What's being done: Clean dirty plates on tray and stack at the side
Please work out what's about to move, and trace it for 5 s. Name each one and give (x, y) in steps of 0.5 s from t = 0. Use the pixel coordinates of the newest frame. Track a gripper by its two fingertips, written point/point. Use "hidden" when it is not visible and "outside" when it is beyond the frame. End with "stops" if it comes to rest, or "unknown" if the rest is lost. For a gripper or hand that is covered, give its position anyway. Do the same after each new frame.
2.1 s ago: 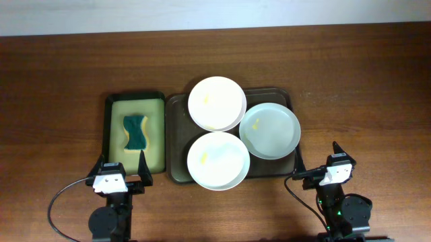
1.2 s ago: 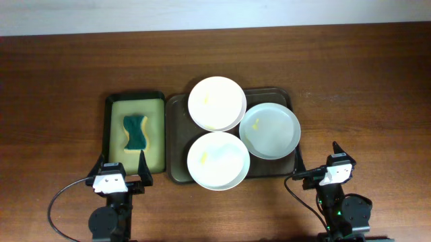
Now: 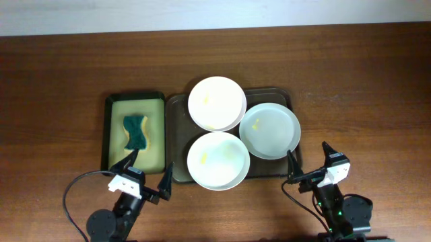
green and yellow sponge: (136, 132) (136, 132) (136, 132) (136, 132) (136, 133) (136, 134) (133, 126) (131, 118) (128, 113) (138, 108) (200, 99)
robot's left gripper: (138, 149)/(172, 162) (137, 115)/(162, 118) (135, 119)/(148, 117) (133, 119)/(147, 117) (126, 136)/(145, 132) (126, 140)/(144, 135) (123, 109)/(123, 109) (129, 111)/(129, 111) (131, 114)/(131, 114) (133, 104)/(133, 104) (198, 97)/(198, 97)
robot's right gripper: (290, 151)/(322, 143) (280, 108)/(308, 108) (243, 99)/(252, 97) (241, 101)/(244, 100) (243, 102)/(243, 102) stops

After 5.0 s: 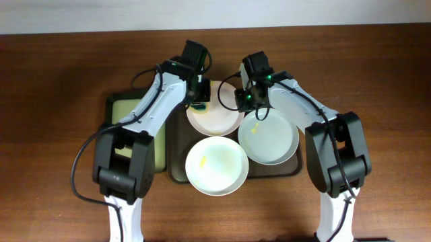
green and yellow sponge: (200, 99) (205, 106) (209, 101) (189, 95) (142, 112) (95, 129) (67, 140) (67, 140) (68, 140) (70, 141) (76, 146)
pale pink plate: (215, 108) (218, 109) (220, 110) (209, 109) (188, 112) (166, 115) (147, 109) (132, 90) (155, 108) (333, 113) (331, 114)
pale blue plate: (268, 136) (269, 141) (270, 148) stops
robot's left gripper: (198, 97)/(198, 97) (204, 103)/(204, 103) (216, 112)/(216, 112) (143, 102)/(143, 102) (85, 119)/(85, 119) (74, 134)/(74, 134) (59, 137)/(59, 137) (59, 137)/(59, 137) (59, 137)/(59, 137) (61, 135)/(61, 135) (69, 138)/(69, 138)
robot's right gripper: (242, 103)/(242, 103) (245, 102)/(245, 102) (247, 101)/(247, 101) (238, 105)/(249, 103) (245, 98)/(245, 98) (219, 103)/(219, 103) (158, 85)/(158, 85) (143, 74)/(143, 74) (171, 89)/(172, 89) (361, 122)/(361, 122) (264, 122)/(273, 122)

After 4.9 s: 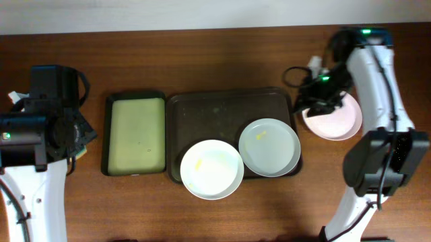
green and yellow sponge: (75, 146) (79, 147) (80, 147) (80, 147) (81, 147) (81, 147) (82, 146) (85, 145) (98, 136) (134, 124) (171, 122)
white plate: (211, 169) (211, 169) (211, 169) (208, 174) (205, 167) (207, 134) (210, 120) stops
robot's left gripper: (68, 139)/(68, 139) (71, 138)/(71, 138) (74, 138)/(74, 138) (74, 138)/(74, 138) (74, 138)/(74, 138) (74, 138)/(74, 138) (75, 137)/(75, 137) (81, 137)/(81, 137) (81, 137)/(81, 137) (144, 136)/(144, 136) (166, 125)/(166, 125)
robot's right gripper: (291, 112)/(303, 115) (245, 187)/(256, 185) (238, 177)/(246, 179) (237, 183)/(240, 183) (237, 182)/(241, 183) (240, 132)/(240, 132) (235, 117)/(246, 116) (233, 116)/(242, 114) (237, 118)/(240, 117) (236, 116)/(243, 115) (238, 118)/(238, 118)

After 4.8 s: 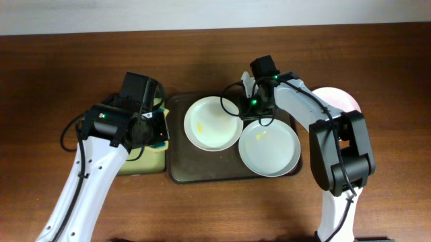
green and yellow sponge: (158, 127) (190, 115) (198, 122) (205, 128) (177, 95) (111, 126) (79, 133) (40, 162) (31, 172) (37, 169) (44, 165)
white plate: (213, 124) (209, 123) (211, 125) (213, 126) (209, 124) (208, 125) (194, 102) (135, 104) (133, 127) (222, 123) (329, 112)
robot's left gripper: (155, 131)/(155, 131) (193, 111)/(193, 111) (193, 123)/(193, 123) (204, 130)/(204, 130) (179, 100)/(179, 100) (111, 126)/(111, 126) (77, 151)/(77, 151) (54, 166)/(54, 166) (44, 185)/(44, 185) (50, 180)/(50, 180) (56, 176)/(57, 175)
robot's right gripper: (240, 115)/(240, 115) (236, 120)/(236, 120) (236, 120)/(236, 120) (239, 120)/(239, 120) (237, 120)/(237, 120) (234, 122)/(234, 122) (241, 95)/(241, 95) (155, 105)/(155, 105) (136, 109)/(136, 109) (322, 89)/(322, 89) (339, 114)/(360, 133)

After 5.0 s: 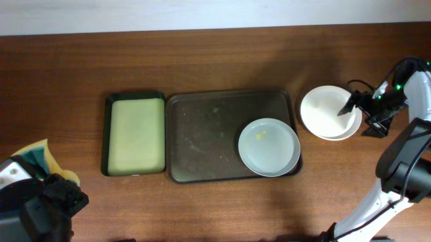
green and yellow sponge: (44, 165) (51, 164) (63, 160) (79, 154) (95, 148) (138, 140) (181, 132) (211, 127) (216, 129) stops
pale blue plate: (269, 147) (269, 147) (260, 144) (243, 139) (227, 134) stops
robot's left gripper: (56, 176)/(57, 175) (60, 175)/(61, 174) (64, 173)/(66, 172) (65, 173)/(66, 172) (99, 155)/(99, 155) (212, 112)/(212, 112) (208, 109)/(208, 109) (217, 123)/(217, 123) (213, 124)/(213, 124) (210, 132)/(210, 132) (216, 136)/(216, 136)
robot's right gripper: (339, 114)/(360, 133) (293, 156)/(293, 156) (293, 157)/(301, 160) (290, 158)/(290, 158) (249, 132)/(264, 131) (257, 142)/(267, 143) (257, 140)/(257, 140) stops

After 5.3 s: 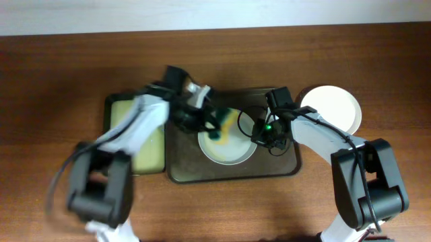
green and yellow sponge: (222, 125) (84, 130) (74, 141) (51, 154) (35, 163) (35, 161) (39, 159) (41, 158) (43, 161) stops
pale blue plate: (228, 136) (228, 136) (223, 122) (179, 98) (135, 94) (167, 112) (197, 126) (199, 126) (225, 122) (303, 109) (350, 101)
robot's left gripper: (219, 127)/(219, 127) (88, 146)/(88, 146) (87, 154)/(87, 154) (73, 172)/(73, 172) (51, 183)/(51, 183) (55, 181)/(55, 181) (58, 175)/(58, 175) (60, 180)/(61, 179) (61, 181)/(62, 180) stops
robot's right gripper: (255, 141)/(255, 141) (252, 137)/(261, 140) (267, 119)/(267, 119) (191, 106)/(192, 105) (149, 84)/(149, 84) (183, 101)/(183, 101) (301, 99)/(323, 108) (208, 124)/(231, 115) (220, 121)/(230, 118) (297, 70)/(297, 70) (358, 115)/(364, 119)

